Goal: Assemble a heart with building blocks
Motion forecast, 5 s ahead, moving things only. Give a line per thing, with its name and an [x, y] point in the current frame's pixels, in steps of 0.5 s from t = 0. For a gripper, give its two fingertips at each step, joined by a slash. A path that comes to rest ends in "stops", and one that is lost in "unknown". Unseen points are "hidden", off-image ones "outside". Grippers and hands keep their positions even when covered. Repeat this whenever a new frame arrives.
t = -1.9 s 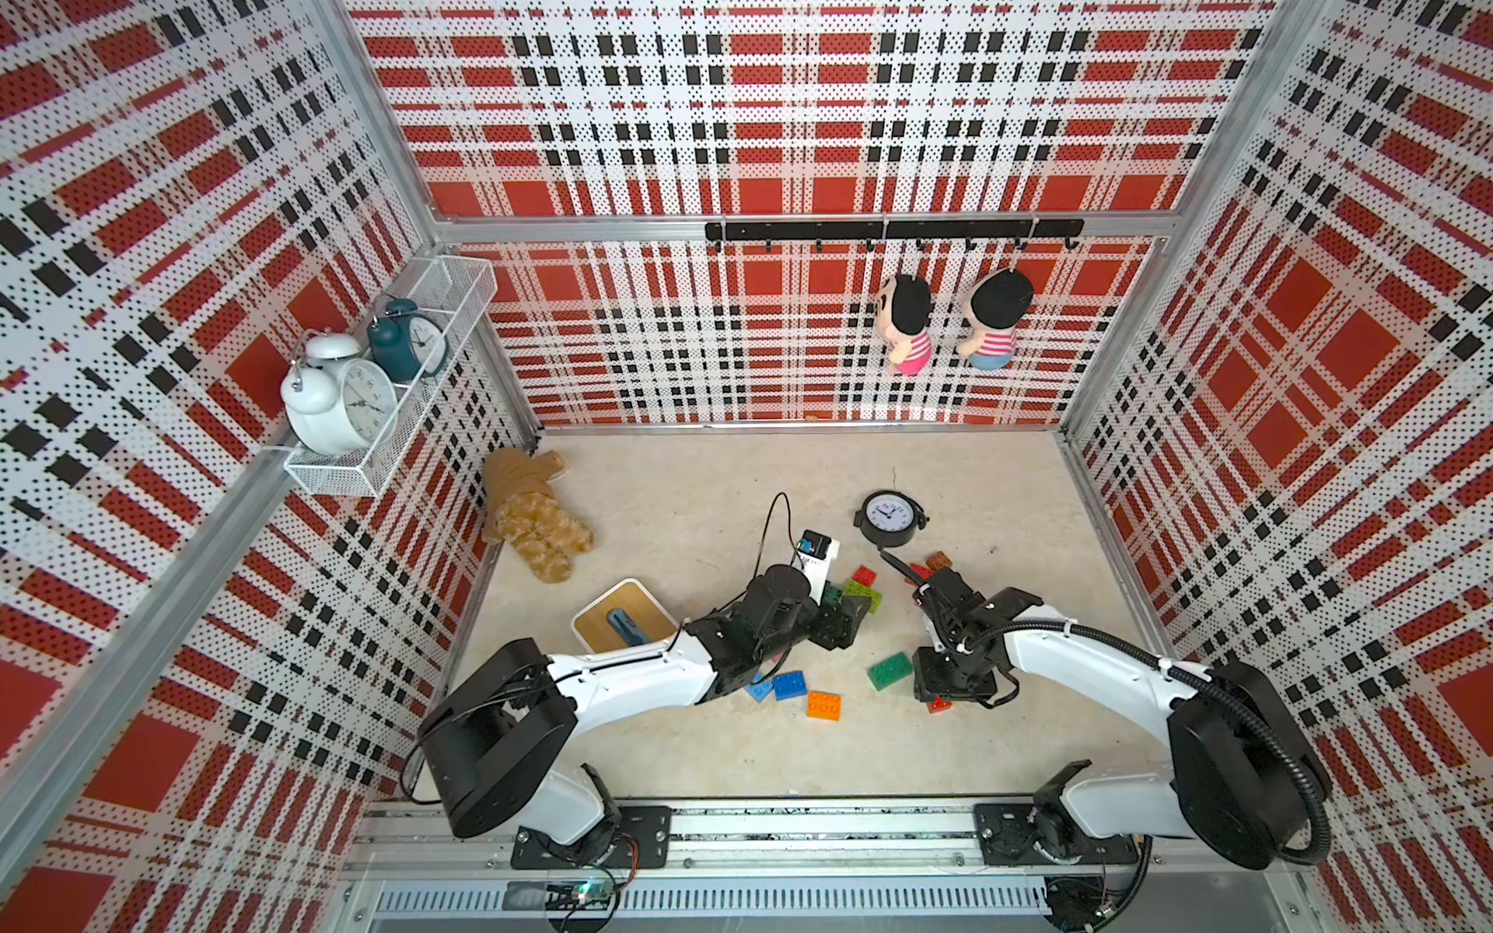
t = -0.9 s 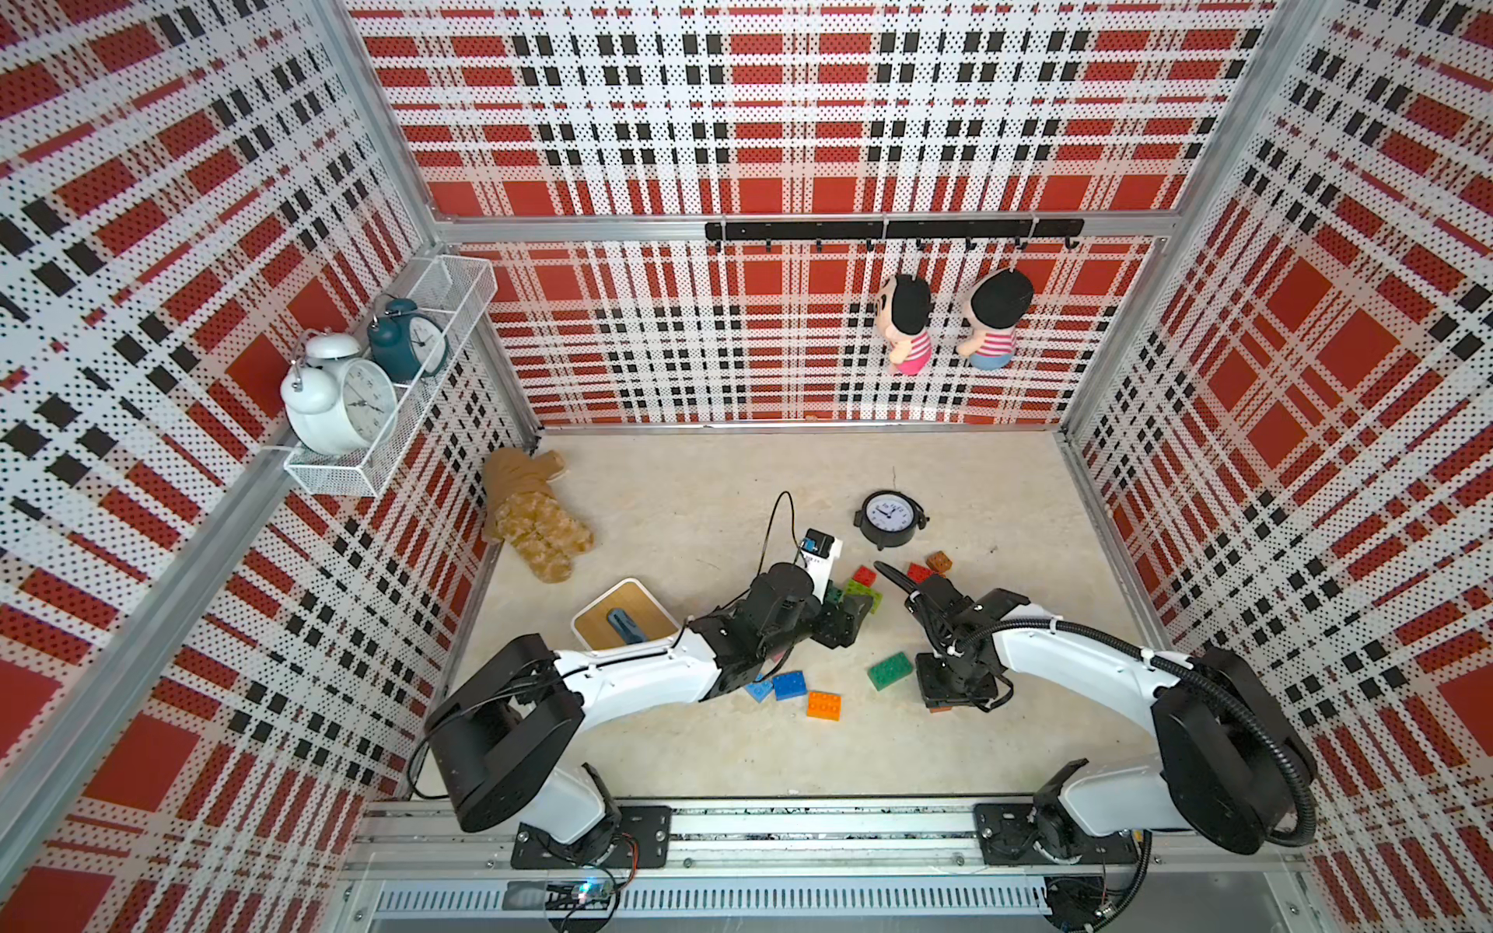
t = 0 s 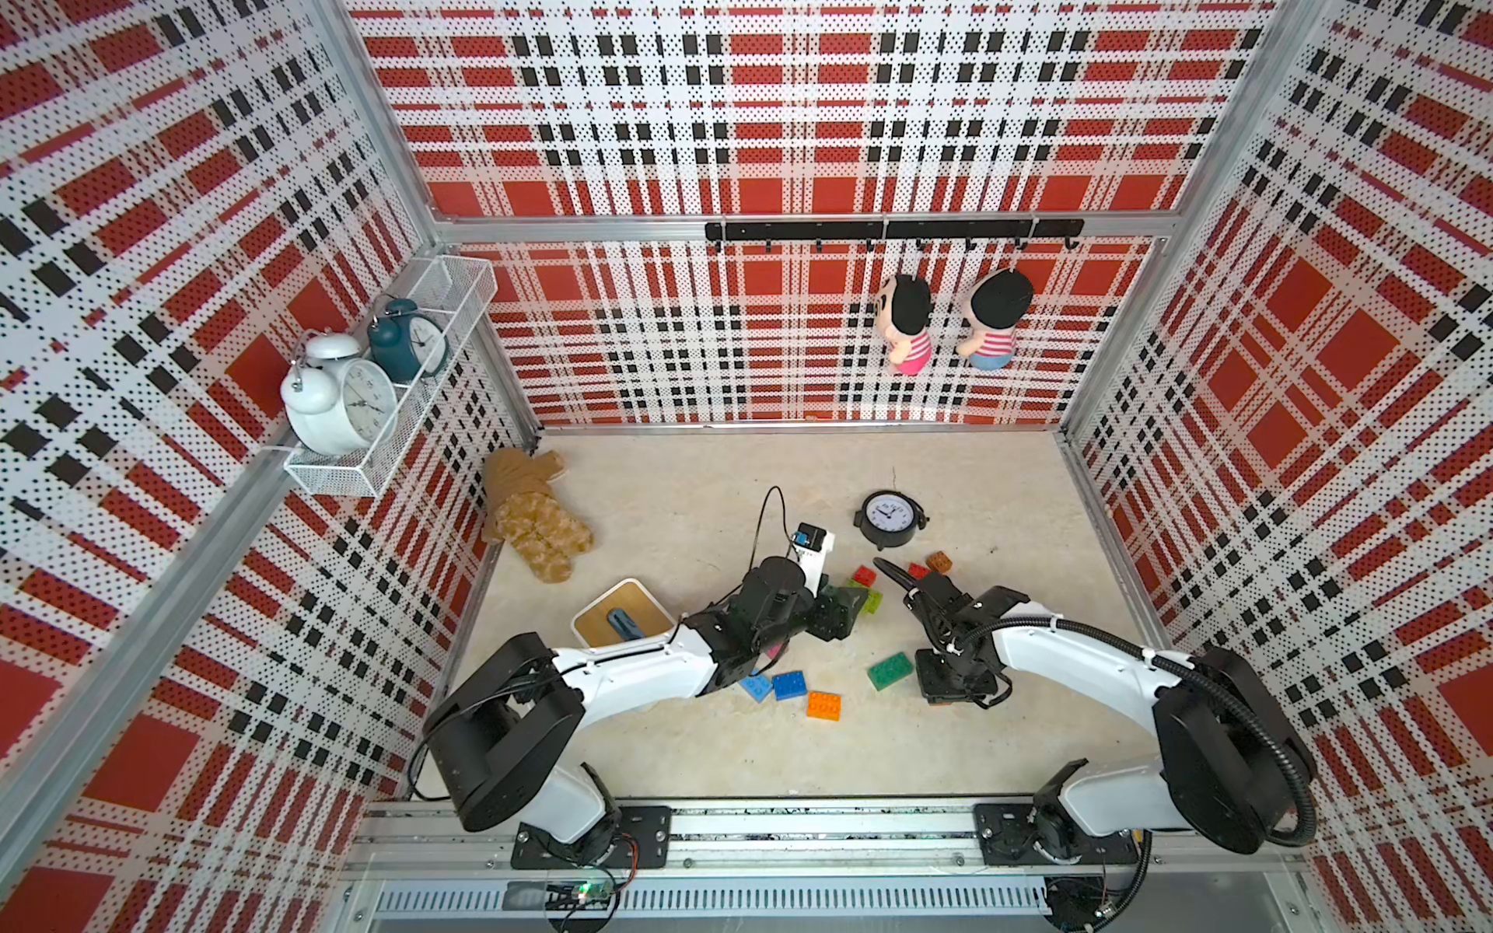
small red brick: hidden hidden [828, 553] [817, 566] [819, 576] hidden hidden hidden hidden [831, 585] hidden
robot's left gripper: [827, 578]/[865, 593] [783, 570]/[814, 568] [774, 586]/[796, 577] [771, 588]/[789, 578] [770, 587]/[789, 577] [770, 588]/[789, 578] [770, 587]/[789, 577] [770, 586]/[789, 577] [763, 584]/[786, 576] [756, 572]/[788, 565] [830, 567]/[869, 577]
robot's right gripper: [930, 695]/[951, 694] [879, 604]/[896, 597] [834, 565]/[846, 553] [823, 583]/[833, 570] [827, 588]/[837, 575] [831, 598]/[841, 584] [834, 598]/[845, 585] [836, 600]/[847, 587] [831, 602]/[846, 586] [825, 582]/[849, 563] [930, 602]/[962, 599]

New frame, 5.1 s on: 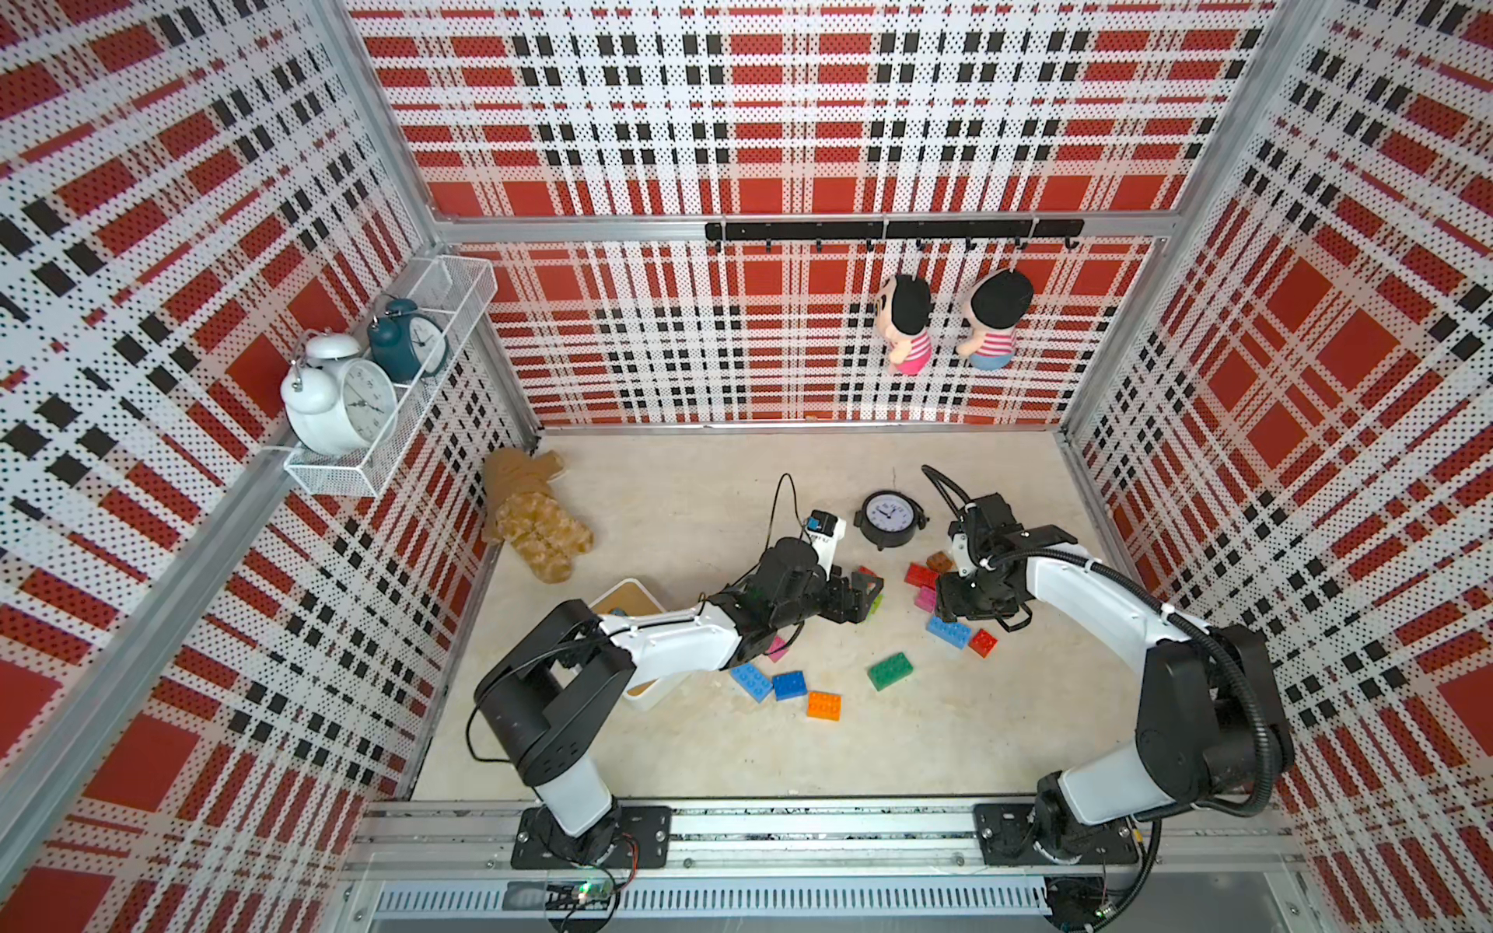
long light blue brick: [947, 630] [949, 632] [940, 637] [940, 637] [940, 637] [939, 631] [922, 604] [894, 563] [877, 559] [871, 582] [867, 597]
robot's left gripper: [841, 571]/[881, 583] [845, 575]/[886, 589] [845, 577]/[886, 591] [843, 576]/[885, 589] [842, 576]/[884, 591] [839, 573]/[880, 586] [792, 561]/[830, 561] [796, 565]/[831, 562] [803, 583]/[833, 575] stops
robot's right gripper: [937, 611]/[972, 609] [924, 621]/[962, 619] [919, 631]/[950, 626] [920, 620]/[948, 615] [921, 626]/[946, 621] [926, 626]/[943, 622] [910, 581]/[927, 576] [880, 545]/[895, 538] [858, 528]/[872, 517] [859, 575]/[871, 563] [851, 592]/[863, 580]

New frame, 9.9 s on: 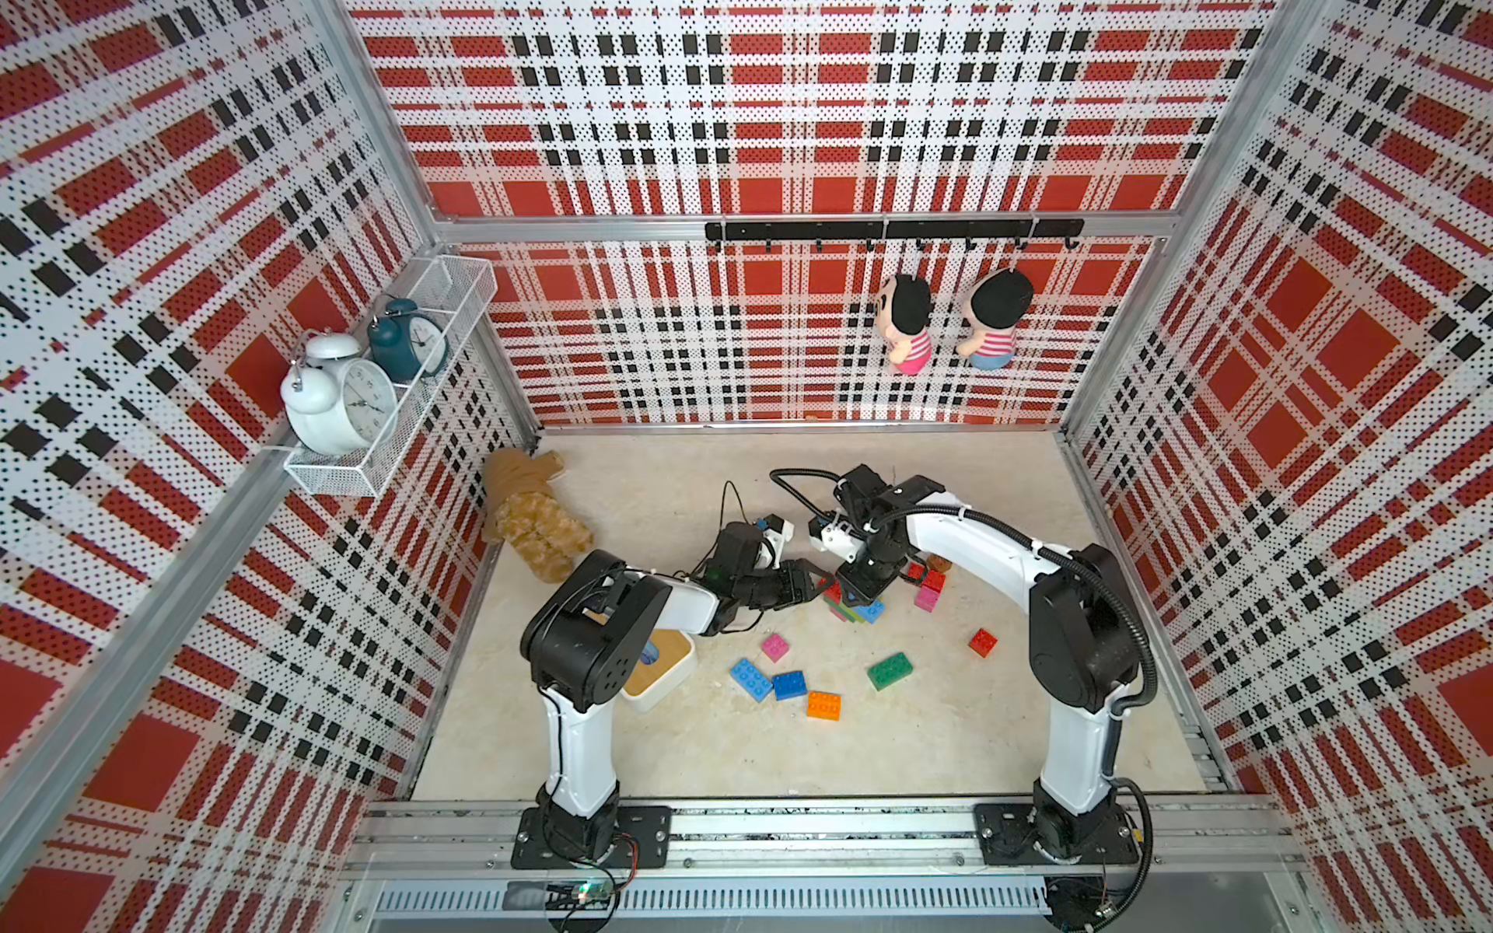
small red brick: [835, 592] [827, 589] [811, 593] [801, 595] [804, 595] hidden hidden hidden [807, 595] stops
long lime green brick: hidden hidden [861, 597] [861, 597] [861, 597] [859, 595] [858, 595] [858, 595] [860, 585] [822, 548] [791, 576]
robot's left gripper: [813, 588]/[833, 582] [798, 590]/[819, 584] [777, 587]/[800, 579] [768, 582]/[791, 573] [776, 569]/[802, 564] [811, 555]/[842, 561] [818, 561]/[850, 570] [817, 562]/[848, 570] [801, 559]/[831, 565] [741, 563]/[764, 557] [729, 579]/[748, 569]
robot's right gripper: [851, 606]/[862, 595] [839, 604]/[850, 593] [822, 610]/[833, 598] [808, 616]/[829, 593] [844, 582]/[869, 564] [870, 592]/[890, 579] [862, 601]/[881, 586] [860, 605]/[875, 593] [863, 603]/[874, 593] [830, 554]/[842, 543] [796, 586]/[808, 574]

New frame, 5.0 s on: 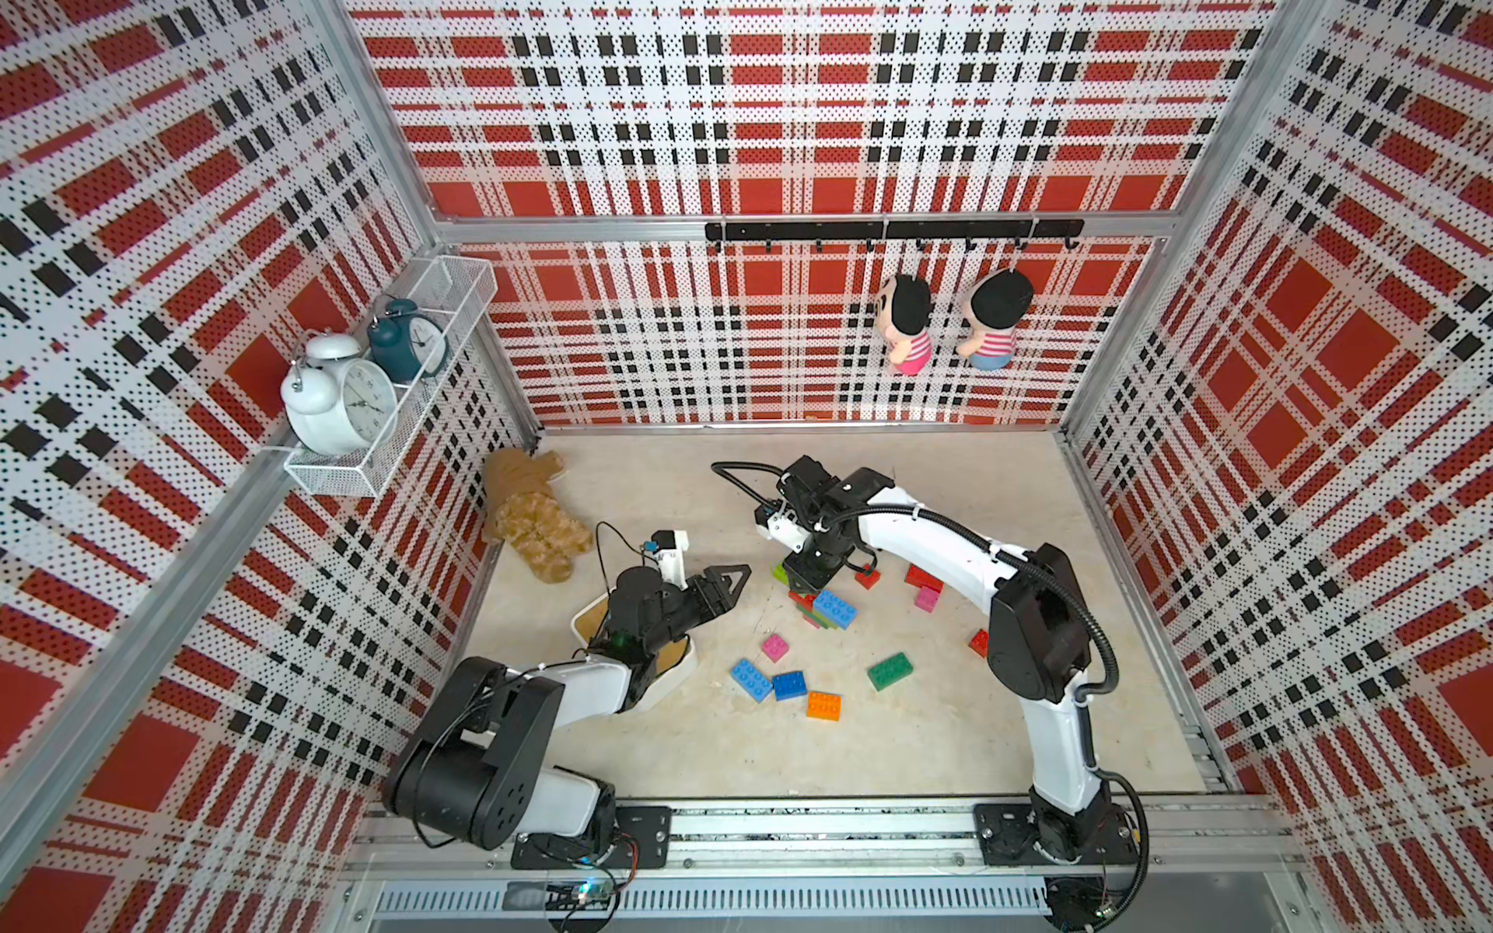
robot's left gripper: [729, 579]/[748, 569] [739, 584]/[758, 576] [744, 581]/[763, 574] [745, 578]/[764, 571] [748, 573]/[768, 567] [749, 574]/[769, 568] [753, 574]/[773, 567] [750, 572]/[771, 566] [751, 541]/[780, 537] [795, 543]/[830, 548] [812, 554]/[847, 563]
robot's right gripper: [796, 586]/[807, 574] [801, 589]/[813, 577] [805, 596]/[817, 584] [808, 599]/[819, 587] [809, 599]/[821, 587] [809, 600]/[821, 588] [810, 603]/[822, 591] [804, 602]/[829, 582] [842, 555]/[871, 545] [862, 564]/[886, 555] [860, 573]/[882, 563]

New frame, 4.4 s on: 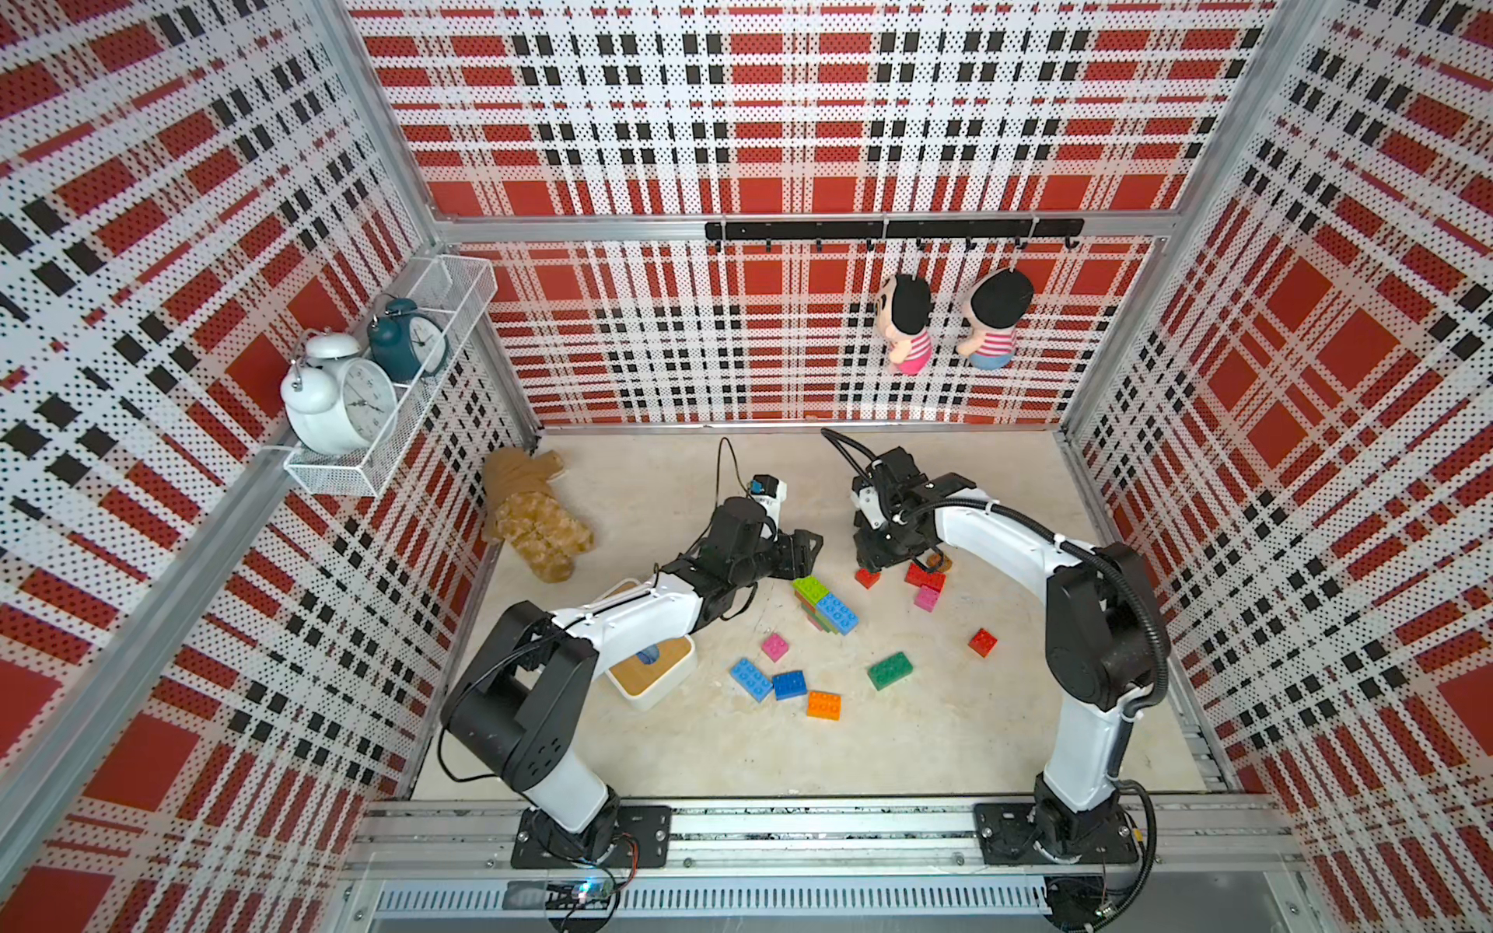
robot's left gripper: [789, 539]/[823, 542] [814, 553]/[848, 563] [811, 554]/[846, 563] [811, 554]/[845, 563] [811, 554]/[845, 563] [811, 554]/[845, 563] [783, 554]/[820, 558] [764, 564]/[795, 560] [778, 582]/[807, 579] stops
robot's right gripper: [861, 561]/[886, 551] [861, 571]/[883, 561] [861, 572]/[880, 562] [855, 573]/[879, 561] [859, 575]/[880, 564] [862, 577]/[879, 568] [865, 576]/[879, 569] [850, 567]/[864, 558] [846, 584]/[860, 574] [842, 597]/[856, 587] [835, 605]/[849, 596]

